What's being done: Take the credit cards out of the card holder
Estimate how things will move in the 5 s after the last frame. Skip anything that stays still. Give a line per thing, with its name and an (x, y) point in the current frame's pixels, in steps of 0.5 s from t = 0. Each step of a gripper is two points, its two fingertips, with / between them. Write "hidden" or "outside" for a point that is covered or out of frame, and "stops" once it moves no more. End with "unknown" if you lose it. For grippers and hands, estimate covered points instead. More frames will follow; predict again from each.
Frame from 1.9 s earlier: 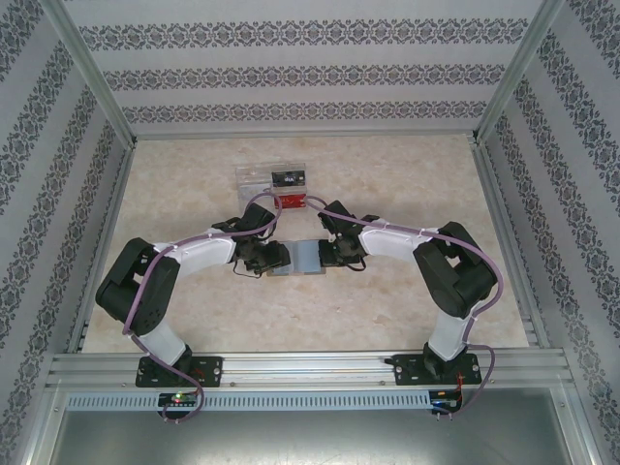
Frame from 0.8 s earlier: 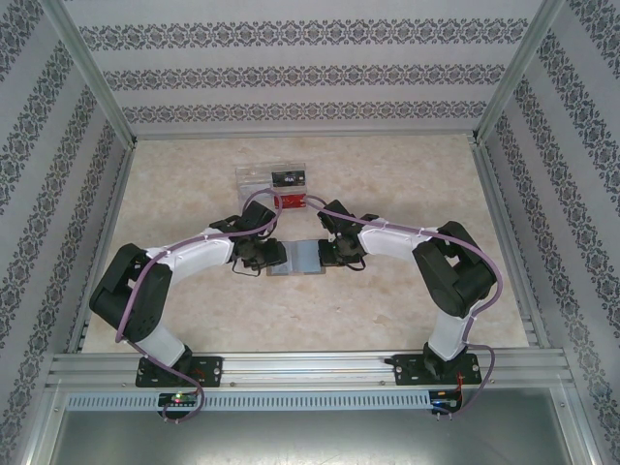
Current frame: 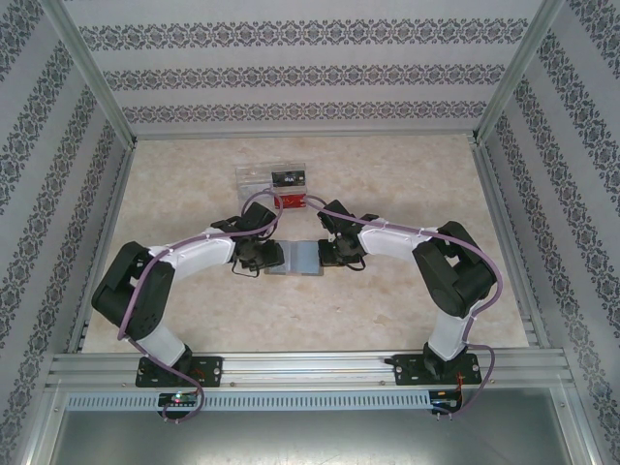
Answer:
robot's left gripper: (268, 264)/(279, 261) (271, 269)/(282, 266) (285, 261)/(296, 259) (271, 261)/(281, 259) (272, 264)/(282, 262) (283, 261)/(297, 257) (281, 257)/(296, 253) (270, 263)/(285, 261) (276, 264)/(291, 261) (285, 261)/(299, 258) (271, 262)/(286, 259)

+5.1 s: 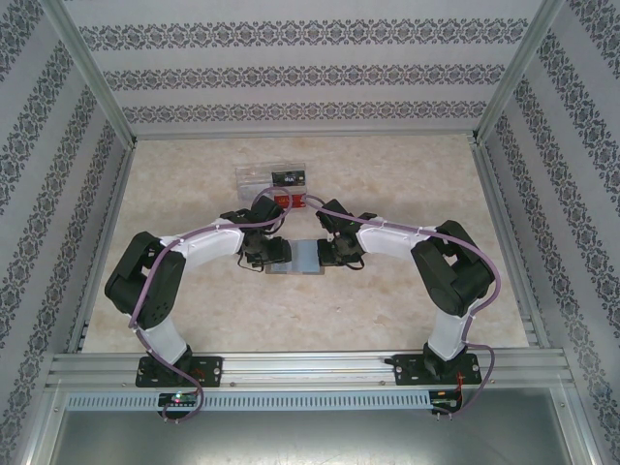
robot's left gripper: (270, 262)/(286, 260) (274, 263)/(289, 260) (286, 262)/(301, 260) (292, 257)/(308, 254) (303, 253)/(315, 252) (269, 261)/(274, 260) (271, 263)/(276, 262) stops
robot's right gripper: (326, 261)/(327, 261) (326, 261)/(327, 261) (326, 261)/(327, 261) (326, 261)/(327, 261) (330, 250)/(331, 250) (302, 243)/(304, 244) (291, 254)/(292, 254) stops

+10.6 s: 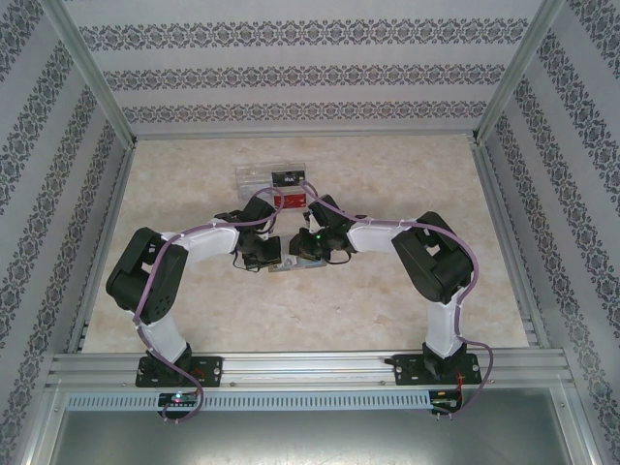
white credit card: (288, 252) (289, 252) (291, 251) (297, 250) (305, 247) (314, 243) (297, 221) (272, 193) hidden hidden hidden
robot's left gripper: (277, 263)/(277, 263) (277, 263)/(277, 263) (277, 263)/(277, 263) (277, 262)/(277, 262) (277, 262)/(278, 262) (277, 262)/(278, 262) (263, 245)/(274, 243) (208, 226)/(241, 214) (187, 232)/(221, 216) (181, 238)/(216, 222) (180, 239)/(215, 224)
robot's right gripper: (291, 253)/(296, 254) (294, 253)/(297, 255) (297, 253)/(297, 254) (304, 251)/(306, 252) (299, 249)/(299, 249) (321, 245)/(321, 245) (318, 209)/(318, 209) (284, 176)/(285, 175) (272, 183)/(272, 182) (259, 188)/(259, 187) (258, 186)/(258, 186)

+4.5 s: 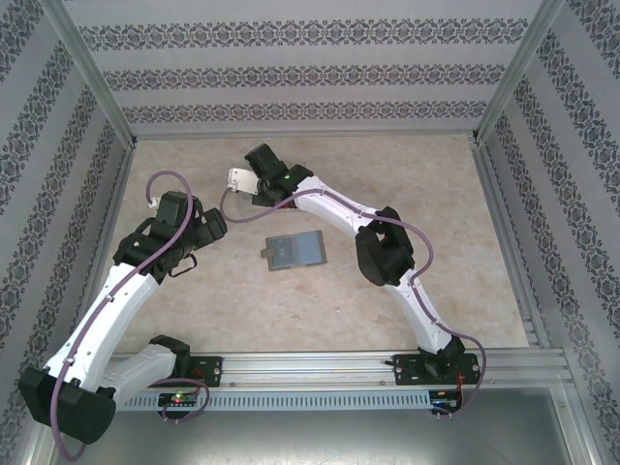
robot's left gripper: (180, 238)/(215, 222) (180, 239)/(215, 224) (180, 239)/(215, 224) (180, 239)/(215, 224) (182, 242)/(217, 226) (185, 245)/(219, 230) (206, 246)/(232, 234) (253, 257)/(270, 251) (264, 262)/(279, 257) (270, 260)/(284, 257) (273, 264)/(286, 261)
robot's right gripper: (258, 187)/(258, 186) (258, 186)/(258, 186) (258, 191)/(259, 190) (259, 193)/(260, 187) (264, 183)/(267, 174) (269, 179)/(275, 171) (299, 211)/(307, 206) (329, 246)/(329, 245) (328, 253)/(328, 253) stops

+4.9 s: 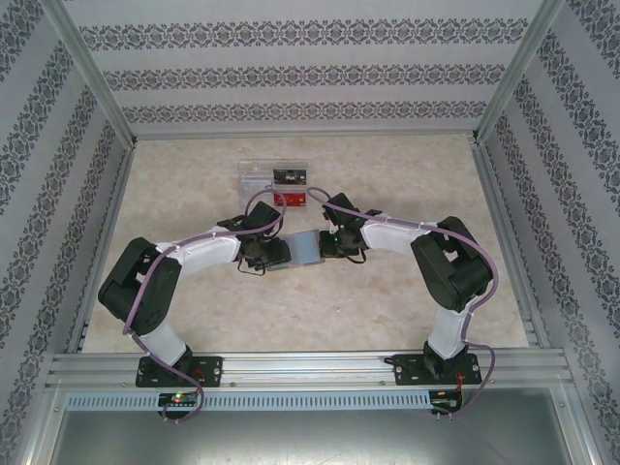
robot's left gripper: (272, 262)/(285, 259) (280, 263)/(292, 259) (270, 259)/(283, 255) (271, 264)/(284, 261) (285, 259)/(297, 256) (271, 253)/(284, 251) (268, 262)/(281, 259) (277, 260)/(290, 257) (286, 253)/(299, 250) (299, 243)/(312, 241) (282, 248)/(289, 247)
robot's right gripper: (325, 252)/(326, 252) (325, 252)/(325, 252) (325, 252)/(325, 252) (323, 252)/(324, 252) (323, 251)/(324, 251) (322, 251)/(323, 251) (322, 251)/(323, 251) (322, 251)/(323, 251) (322, 251)/(322, 251) (322, 251)/(322, 251) (315, 243)/(317, 243)

